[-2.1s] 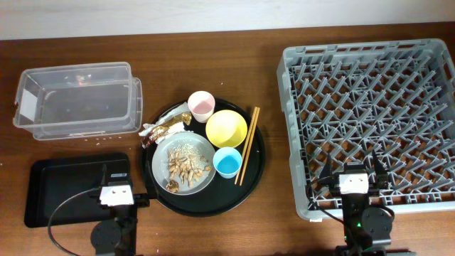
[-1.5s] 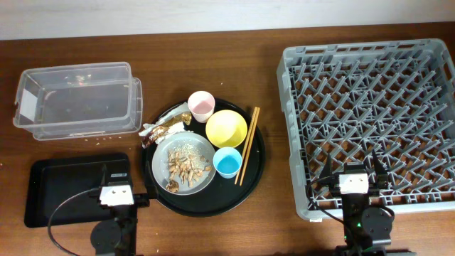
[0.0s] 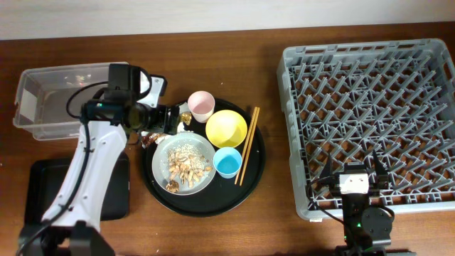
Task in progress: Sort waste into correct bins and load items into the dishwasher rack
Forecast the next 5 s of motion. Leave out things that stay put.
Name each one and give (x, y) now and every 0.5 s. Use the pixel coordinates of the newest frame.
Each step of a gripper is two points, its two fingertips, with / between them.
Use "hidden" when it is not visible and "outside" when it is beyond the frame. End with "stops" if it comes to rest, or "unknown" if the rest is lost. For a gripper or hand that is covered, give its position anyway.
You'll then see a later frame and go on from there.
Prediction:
gold and brown wrapper: (166, 128) (166, 128) (166, 128) (166, 128) (166, 128) (166, 128) (167, 127) (145, 117) (88, 93) (90, 95) (92, 97)
robot's left gripper: (144, 114)/(178, 119) (160, 122)/(175, 127) (164, 122)/(173, 126) (164, 122)/(172, 126) (164, 119)/(173, 123) (165, 121)/(173, 124) (169, 123)/(169, 123) (164, 105)/(164, 105) (70, 73)/(70, 73) (99, 99)/(112, 88) (144, 121)/(159, 121)

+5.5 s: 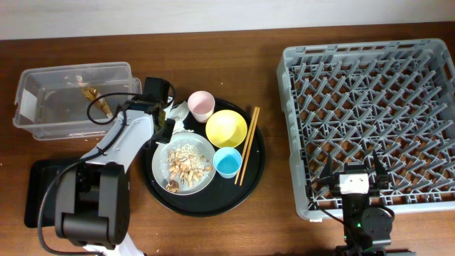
large white napkin: (166, 119) (163, 118) (142, 95) (104, 82) (90, 110) stops
small crumpled white tissue: (171, 132) (170, 131) (170, 131) (170, 131) (170, 131) (170, 131) (170, 131) (170, 131) (170, 131) (147, 109) (117, 81)
robot's left gripper: (145, 129)/(160, 133) (154, 128)/(154, 128) (144, 88)/(144, 88) (41, 71)/(75, 60) (148, 100)/(174, 102) (153, 121)/(175, 127) (162, 122)/(180, 131) (168, 125)/(177, 130) (168, 126)/(181, 133) (175, 125)/(175, 125) (100, 58)/(100, 58)

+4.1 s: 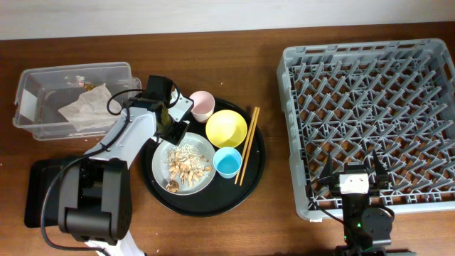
small crumpled white tissue: (170, 131) (141, 103) (110, 87) (87, 105) (87, 105) hidden hidden hidden hidden hidden hidden
robot's left gripper: (168, 128)/(181, 135) (175, 118)/(175, 118) (79, 60)/(79, 60) (104, 81)/(115, 78) (177, 102)/(210, 109) (84, 121)/(120, 106) stops
robot's right gripper: (332, 154)/(373, 151) (332, 154)/(373, 151) (332, 154)/(373, 151) (332, 154)/(373, 151) (332, 154)/(373, 151) (332, 154)/(373, 151) (281, 187)/(309, 157) (287, 181)/(314, 140) (225, 128)/(238, 130) (206, 151)/(243, 138) (178, 158)/(209, 145)

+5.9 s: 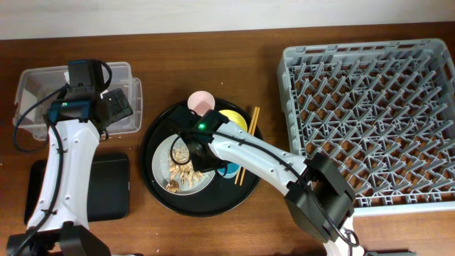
blue cup: (227, 162) (298, 129) (369, 95) (340, 116) (343, 119) (354, 133) stops
robot's right gripper: (210, 165)/(217, 163) (231, 147)/(232, 147) (371, 88)/(371, 88) (343, 113)/(343, 113) (357, 120)/(359, 124) (337, 120)/(349, 124) (175, 114)/(191, 103) (187, 115)/(198, 109) (193, 118)/(200, 113) (188, 100)/(188, 99) (194, 116)/(205, 106)

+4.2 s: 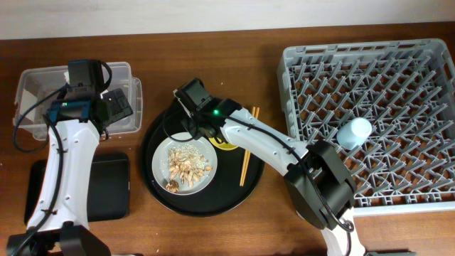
pink cup: hidden hidden hidden hidden (361, 76) (387, 105) (352, 66) (354, 79) (361, 94) (363, 100) (363, 102)
robot's right gripper: (194, 120)/(199, 115) (190, 87)/(200, 81) (196, 121)/(205, 112) (235, 59)/(235, 59) (314, 58)/(314, 58) (391, 99)/(391, 99) (354, 64)/(354, 64) (357, 84)/(358, 86) (395, 98)/(399, 103) (370, 84)/(371, 84) (383, 85)/(384, 86)

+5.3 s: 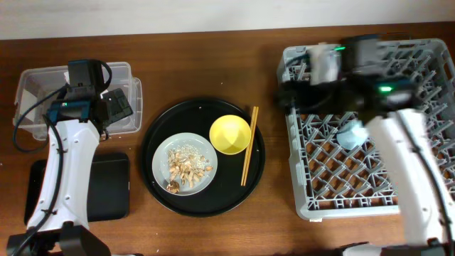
yellow bowl: (230, 134) (230, 134) hidden (230, 140) (325, 109) (349, 142) (312, 152) (319, 146) (324, 144) (318, 138) (309, 125)
robot's right gripper: (274, 98)/(304, 99) (203, 137)/(227, 133) (211, 141)/(224, 138) (214, 143)/(214, 143) (316, 105)/(317, 105) (333, 133)/(333, 133) (311, 154)/(311, 154) (335, 141)/(336, 143) (327, 133)/(335, 136) (302, 137)/(304, 137) (305, 129)/(305, 129)

